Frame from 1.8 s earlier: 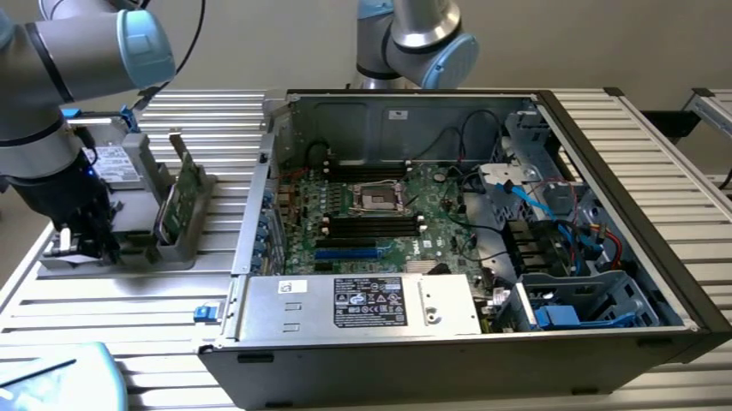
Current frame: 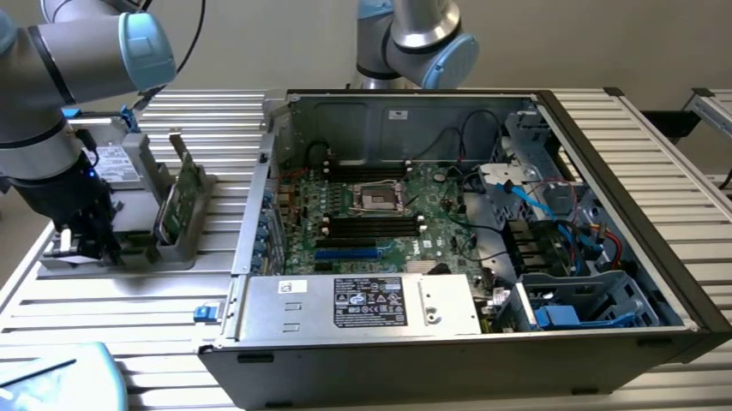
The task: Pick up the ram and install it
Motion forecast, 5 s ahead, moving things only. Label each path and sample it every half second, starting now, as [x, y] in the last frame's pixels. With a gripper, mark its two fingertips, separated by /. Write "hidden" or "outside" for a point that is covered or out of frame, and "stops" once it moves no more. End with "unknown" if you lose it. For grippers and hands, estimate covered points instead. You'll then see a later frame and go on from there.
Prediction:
green RAM stick: [99, 252] [99, 252] [99, 252] [99, 252] [99, 252] [99, 252] [98, 251] [94, 247] [90, 242] [85, 236] [79, 228]
gripper: [110, 251]/[107, 263] [110, 251]/[107, 263] [109, 255]/[108, 259] [109, 256]/[108, 258] [109, 256]/[108, 258] [109, 256]/[108, 258] [108, 254]/[108, 257] [107, 250]/[106, 253] [103, 243]/[102, 246] [99, 236]/[98, 239] [96, 228]/[95, 230]

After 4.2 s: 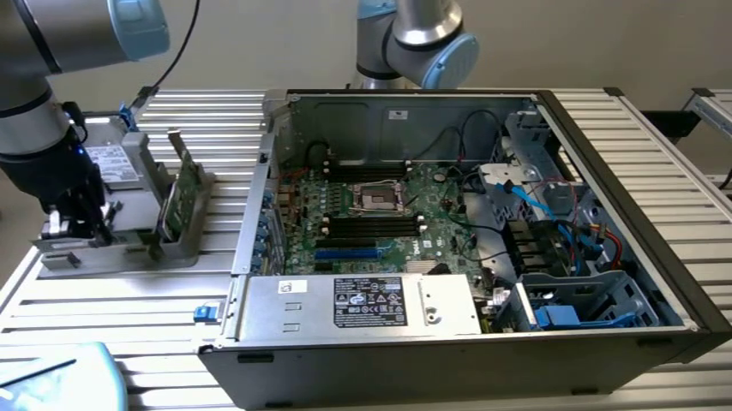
green RAM stick: [88, 240] [82, 234] [79, 224] [80, 214] [82, 203] [87, 196] [92, 188] [96, 181] [103, 173] [109, 165] [116, 157]
gripper: [101, 241]/[101, 243] [97, 233]/[97, 236] [95, 224]/[94, 226] [97, 214]/[96, 217] [101, 204]/[100, 206] [106, 194]/[106, 196] [112, 184]/[111, 187] [116, 179]/[115, 182] [120, 179]/[119, 182] [132, 175]/[131, 177] [140, 163]/[139, 165]

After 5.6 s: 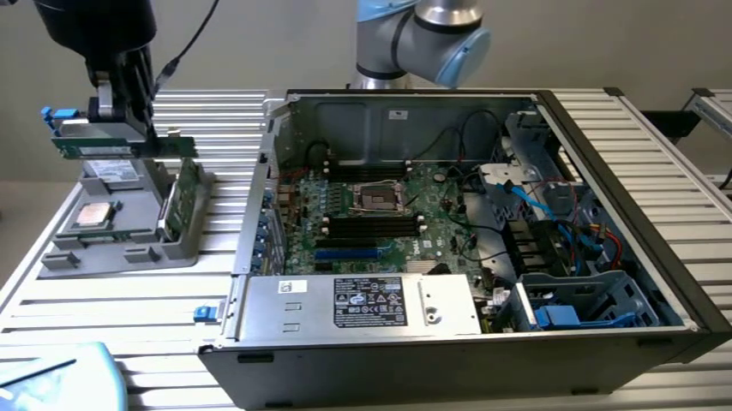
green RAM stick: [125, 147] [135, 136] [145, 124] [156, 113] [173, 105] [196, 103] [220, 102] [244, 101] [268, 100] [292, 99] [317, 99]
gripper: [150, 148]/[149, 151] [159, 137]/[159, 140] [170, 125]/[170, 128] [182, 114]/[182, 117] [198, 106]/[198, 109] [221, 105]/[221, 108] [245, 104]/[245, 107] [267, 103]/[268, 106] [290, 102]/[291, 105] [313, 101]/[314, 104] [336, 101]/[337, 104]

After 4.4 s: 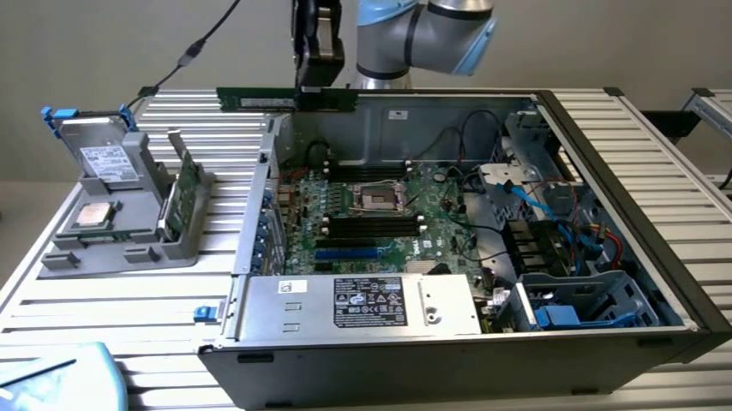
green RAM stick: [287, 99] [312, 99] [335, 99] [358, 98] [365, 104] [372, 110] [380, 115] [385, 120] stops
gripper: [309, 101]/[309, 104] [331, 101]/[332, 104] [354, 100]/[355, 103] [376, 100]/[377, 103] [389, 103]/[390, 106] [398, 110]/[399, 113] [401, 117]/[402, 120] [400, 121]/[401, 124] [398, 120]/[399, 123] [398, 123]/[399, 126] [400, 126]/[400, 128]

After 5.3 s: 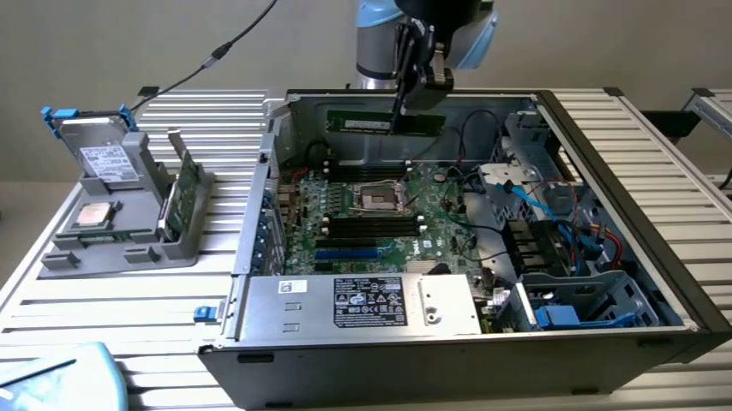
green RAM stick: [387, 123] [389, 122] [392, 122] [393, 122] [393, 122] [393, 122] [393, 126] [392, 131] [390, 136] [388, 142] [386, 147]
gripper: [400, 125]/[401, 127] [401, 123]/[402, 125] [405, 122]/[406, 125] [406, 123]/[407, 125] [406, 123]/[407, 125] [406, 123]/[407, 125] [406, 127]/[407, 129] [405, 132]/[405, 134] [403, 138]/[404, 140] [402, 143]/[403, 145] [401, 148]/[401, 151]

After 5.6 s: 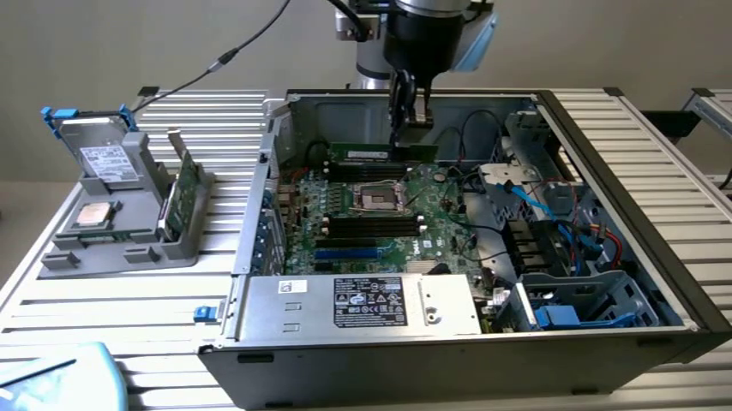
green RAM stick: [383, 153] [377, 157] [377, 160] [378, 166] [379, 171] [378, 176] [378, 182] [377, 187] [376, 194] [376, 199] [376, 203]
gripper: [396, 154]/[397, 157] [390, 159]/[391, 161] [390, 162]/[391, 164] [391, 166]/[391, 168] [390, 171]/[391, 173] [390, 176]/[390, 178] [389, 182]/[390, 184] [389, 187]/[390, 189] [389, 193]/[389, 195] [389, 199]/[389, 201] [388, 203]/[389, 205]

